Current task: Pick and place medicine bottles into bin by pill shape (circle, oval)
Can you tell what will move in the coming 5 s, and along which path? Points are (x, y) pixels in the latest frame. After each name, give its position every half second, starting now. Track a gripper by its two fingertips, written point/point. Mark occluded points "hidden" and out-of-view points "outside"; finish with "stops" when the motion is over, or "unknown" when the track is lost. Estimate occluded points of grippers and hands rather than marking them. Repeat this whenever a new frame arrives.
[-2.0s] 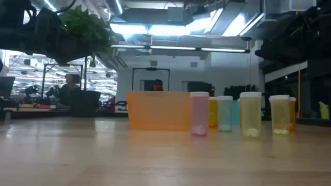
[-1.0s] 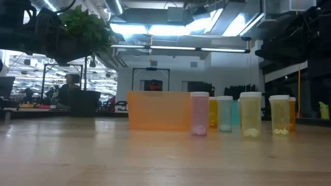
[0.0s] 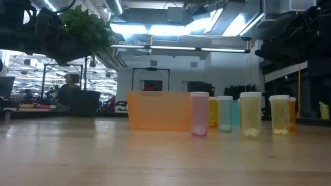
robot's left gripper: (93, 53)/(91, 48) (93, 53)/(91, 48) (93, 50)/(92, 45) (92, 30)/(91, 23) (92, 30)/(91, 22) (92, 30)/(91, 22) (92, 28)/(91, 21) (91, 24)/(88, 14) (97, 11)/(91, 1) outside outside
robot's right gripper: (261, 47)/(255, 53) (260, 38)/(255, 44) (259, 26)/(255, 33) (255, 39)/(254, 45) (255, 45)/(253, 49) (255, 44)/(253, 49) (255, 41)/(253, 46) (257, 43)/(255, 51) (257, 44)/(255, 52) (259, 50)/(257, 58) (259, 50)/(257, 58)

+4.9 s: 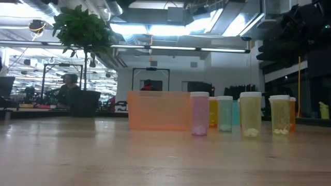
robot's left gripper: outside outside (197, 13)/outside (187, 37)/(187, 24) (189, 25)/(189, 11) (189, 26)/(189, 13) stops
robot's right gripper: (259, 50)/(257, 58) (259, 51)/(257, 58) (259, 52)/(257, 59) (259, 52)/(257, 59) (268, 56)/(262, 63) (261, 38)/(257, 47) (264, 59)/(259, 66) (273, 60)/(262, 68) (281, 37)/(263, 45) (249, 50)/(238, 57) (289, 68)/(270, 80)

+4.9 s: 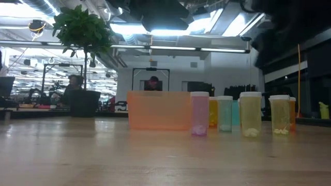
small yellow pill bottle: (280, 115) (280, 115) (280, 115) (280, 115) (279, 115) (272, 107) (242, 68) (213, 39) hidden hidden hidden
robot's right gripper: (281, 56)/(260, 70) (304, 94)/(283, 100) (296, 114)/(275, 115) (285, 104)/(266, 105) (284, 108)/(268, 109) (279, 110)/(271, 110) (248, 69)/(243, 68) (211, 52)/(212, 51) (206, 92)/(208, 92) (203, 102)/(205, 102) (205, 109)/(207, 109)

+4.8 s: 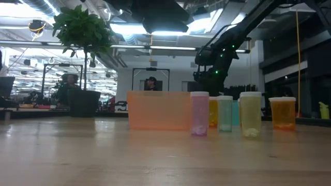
robot's right gripper: (205, 108)/(206, 108) (202, 105)/(206, 105) (198, 74)/(204, 77) (236, 31)/(238, 37) outside outside outside outside outside outside outside

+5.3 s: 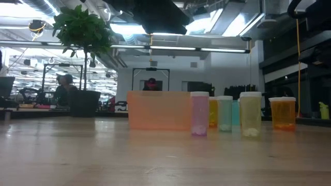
pale green pill bottle: hidden hidden hidden (228, 49) (215, 76) hidden hidden hidden hidden hidden hidden
robot's right gripper: outside outside (250, 23)/(246, 23) (226, 44)/(227, 43) (214, 78)/(216, 78) (214, 103)/(216, 103) (215, 107)/(216, 107) (214, 107)/(217, 107) (221, 91)/(224, 91) (232, 51)/(234, 52) (259, 14)/(257, 20)

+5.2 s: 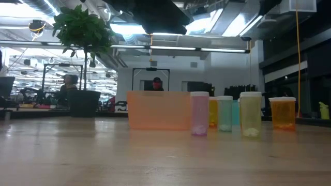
tall yellow pill bottle: (251, 114) (251, 114) (248, 114) (243, 113) (237, 113) (246, 114) (241, 113) (242, 114) (241, 114) stops
robot's right gripper: (266, 7)/(262, 14) (258, 3)/(253, 11) (256, 23)/(246, 33) (295, 62)/(260, 65) (280, 101)/(248, 96) (266, 101)/(240, 95) (259, 95)/(231, 91) (248, 106)/(221, 99) (247, 115)/(228, 110) (242, 113)/(227, 109) (238, 109)/(230, 107)

